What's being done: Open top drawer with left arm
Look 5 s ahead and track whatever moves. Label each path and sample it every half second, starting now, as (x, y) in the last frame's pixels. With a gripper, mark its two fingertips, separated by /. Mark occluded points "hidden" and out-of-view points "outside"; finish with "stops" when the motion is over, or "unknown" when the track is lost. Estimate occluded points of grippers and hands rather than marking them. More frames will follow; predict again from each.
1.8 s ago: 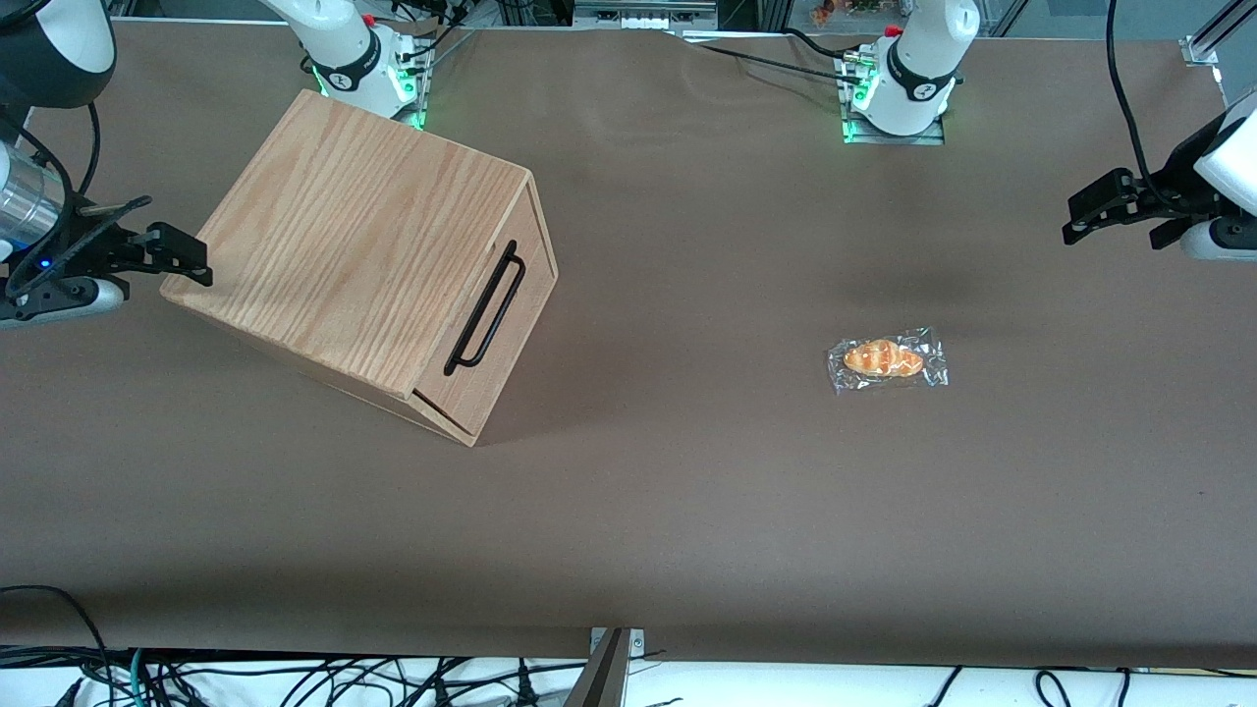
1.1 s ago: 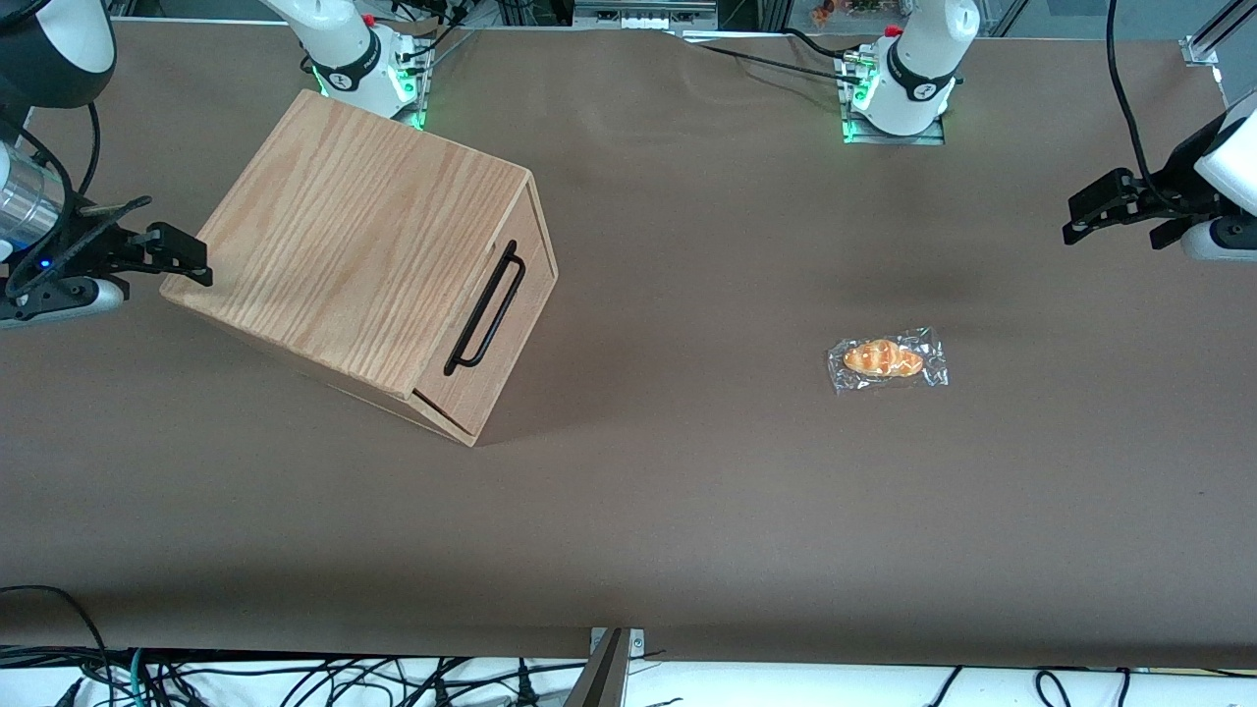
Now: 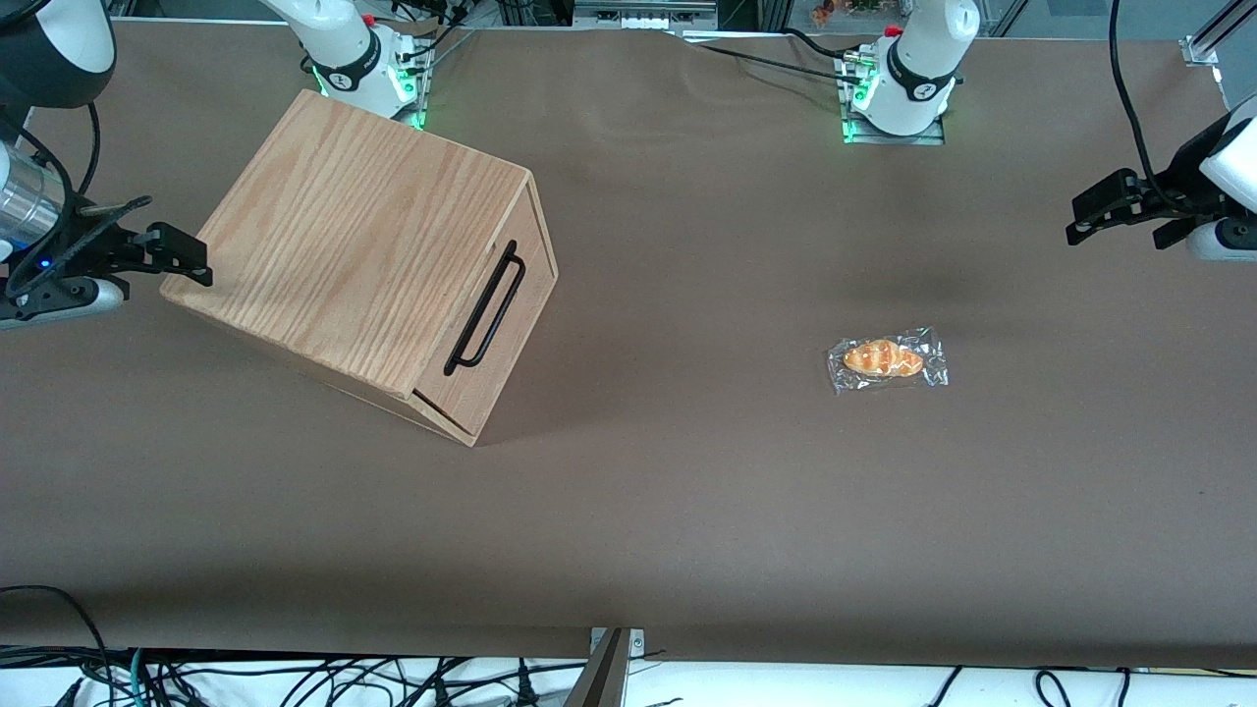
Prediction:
wooden top drawer with black handle: (399, 273) (399, 273) (399, 273) (399, 273) (399, 273) (399, 273) (399, 273) (399, 273) (400, 274) (427, 285) (469, 304)
gripper: (1071, 236)/(1153, 239) (1064, 244)/(1144, 247) (954, 272)/(1018, 282) (772, 280)/(829, 297) (633, 272)/(691, 292) (540, 280)/(598, 296) (506, 282)/(564, 297) (501, 286)/(558, 300) (505, 291)/(562, 305) (528, 311)/(585, 321) (566, 336)/(624, 341)

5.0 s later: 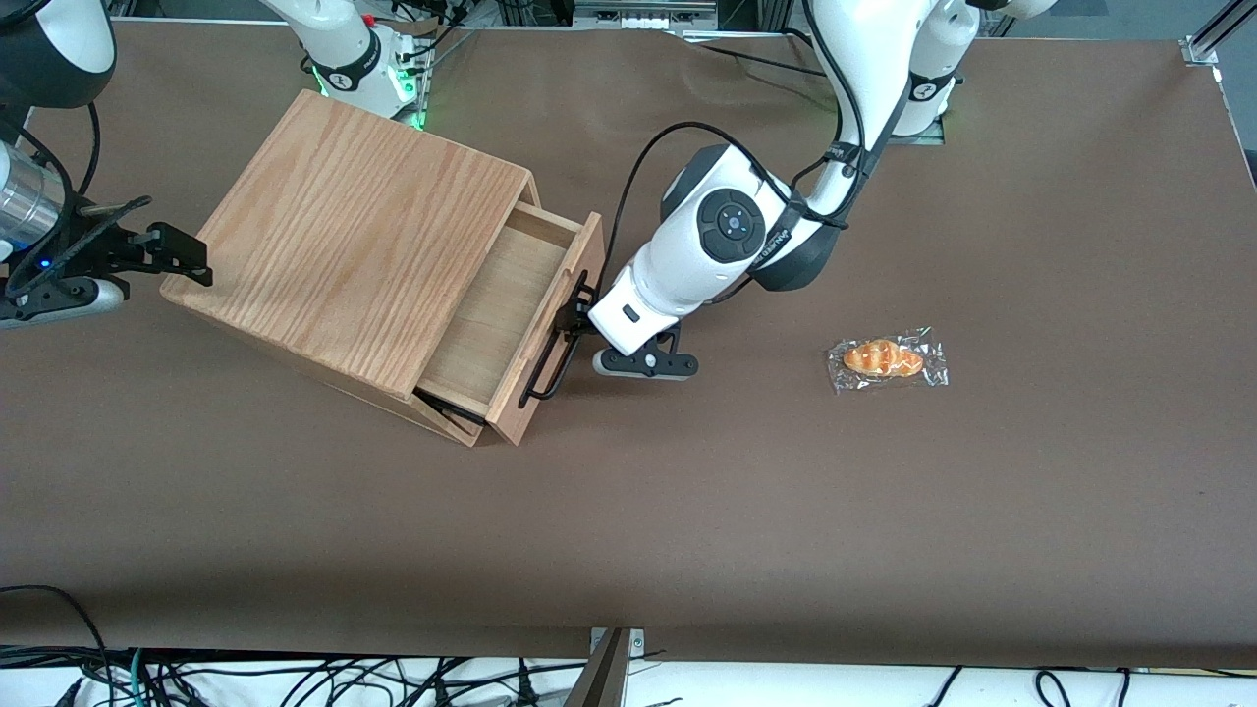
wooden top drawer with black handle: (469, 304) (488, 312) (504, 319) (519, 325) stops
gripper: (566, 336)/(624, 341) (585, 345)/(642, 348) (599, 354)/(656, 355) (611, 364)/(667, 364) (624, 374)/(682, 370) (716, 388)/(771, 374) (886, 384)/(945, 375) (984, 373)/(1046, 375) (1068, 316)/(1142, 323) (1076, 244)/(1158, 254) (1078, 234)/(1162, 245)

